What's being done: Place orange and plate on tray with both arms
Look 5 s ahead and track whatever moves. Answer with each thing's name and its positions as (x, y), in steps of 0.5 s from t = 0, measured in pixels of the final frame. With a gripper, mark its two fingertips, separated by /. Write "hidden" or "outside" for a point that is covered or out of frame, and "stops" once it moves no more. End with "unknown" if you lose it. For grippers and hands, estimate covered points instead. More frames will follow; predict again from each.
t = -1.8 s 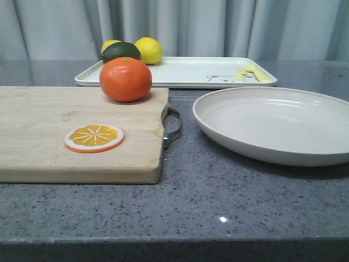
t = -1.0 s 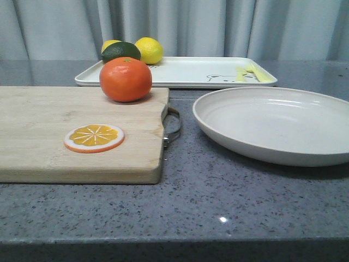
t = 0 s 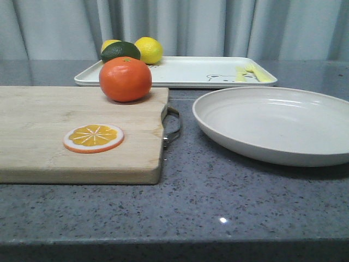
whole orange: (125, 79) (125, 79) (125, 79) (125, 79) (125, 79) (125, 79) (125, 79) (125, 79) (127, 73) (184, 68) (262, 74)
robot's left gripper: outside outside outside outside outside (100, 19)/(136, 11) (117, 60)/(151, 52) (118, 69)/(153, 60) (120, 71)/(150, 62) (152, 39)/(183, 28) (259, 70)/(304, 61)

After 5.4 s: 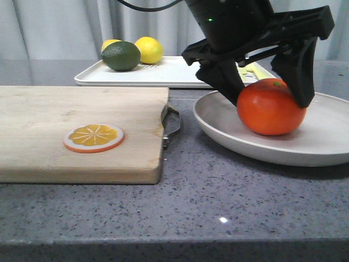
whole orange: (271, 106) (271, 106) (271, 106) (271, 106) (271, 106) (271, 106) (271, 106) (268, 106) (266, 106) (259, 103) (237, 85)
round white plate: (283, 125) (283, 125) (283, 125) (283, 125) (283, 125) (283, 125) (283, 125) (281, 125) (279, 126) (275, 121) (261, 98)
robot's left gripper: (262, 95)/(310, 90) (271, 68)/(329, 57) (284, 19)/(308, 12) outside outside outside outside stops
robot's right gripper: outside outside outside outside outside outside outside outside (342, 104)/outside (345, 107)/outside (329, 78)/(333, 79)

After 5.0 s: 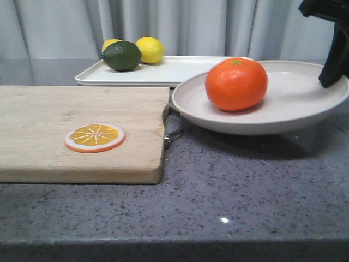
whole orange: (236, 84) (205, 36) (179, 40) (167, 48) (170, 53) (172, 58) (174, 59) stops
round white plate: (261, 97) (227, 47) (195, 50) (181, 57) (184, 62) (187, 66) (189, 67) stops
robot's right gripper: (328, 75)/(332, 75) (289, 28)/(292, 29) (235, 37)/(237, 38) (223, 59)/(225, 60) (231, 57)/(233, 58) (229, 55)/(235, 58) (242, 49)/(249, 52) (233, 6)/(233, 6) outside outside outside

